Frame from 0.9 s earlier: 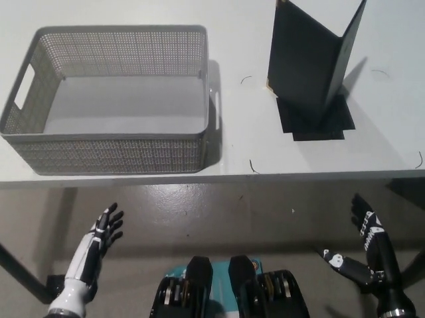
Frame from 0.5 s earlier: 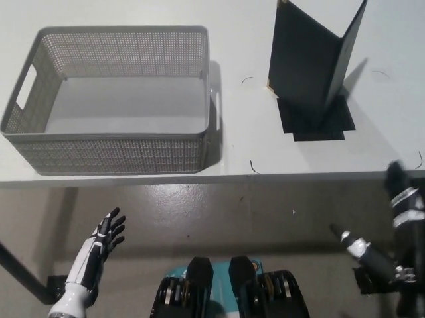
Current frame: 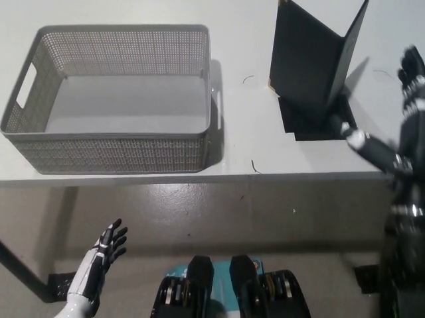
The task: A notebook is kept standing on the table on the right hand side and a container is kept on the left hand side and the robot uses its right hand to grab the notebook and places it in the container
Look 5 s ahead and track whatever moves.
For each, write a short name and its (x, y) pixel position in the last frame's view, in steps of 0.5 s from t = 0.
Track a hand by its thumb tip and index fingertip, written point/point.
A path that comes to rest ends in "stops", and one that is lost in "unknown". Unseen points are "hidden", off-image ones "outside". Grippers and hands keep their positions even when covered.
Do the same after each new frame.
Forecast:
black notebook with gold corners: (313, 58) (313, 58) (302, 56) (299, 39) (282, 8) (206, 23) (154, 45) (148, 69) (146, 104) (141, 128) (141, 123)
left robot hand: (111, 226)/(120, 221) (113, 246)/(122, 240) (115, 250)/(124, 243) (114, 258)/(124, 251) (115, 264)/(125, 257) (121, 265)/(131, 258) (129, 263)/(139, 257) (131, 263)/(140, 257) (131, 265)/(140, 259) (131, 267)/(140, 261) (131, 269)/(140, 262)
right robot hand: (332, 119)/(412, 48) (308, 94)/(362, 41) (284, 73)/(335, 45) (291, 31)/(340, 28) (295, 4)/(337, 5) (208, 0)/(254, 0) (145, 28)/(188, 5) (126, 25)/(177, 3) (120, 17)/(178, 0) outside (368, 47)/(416, 31)

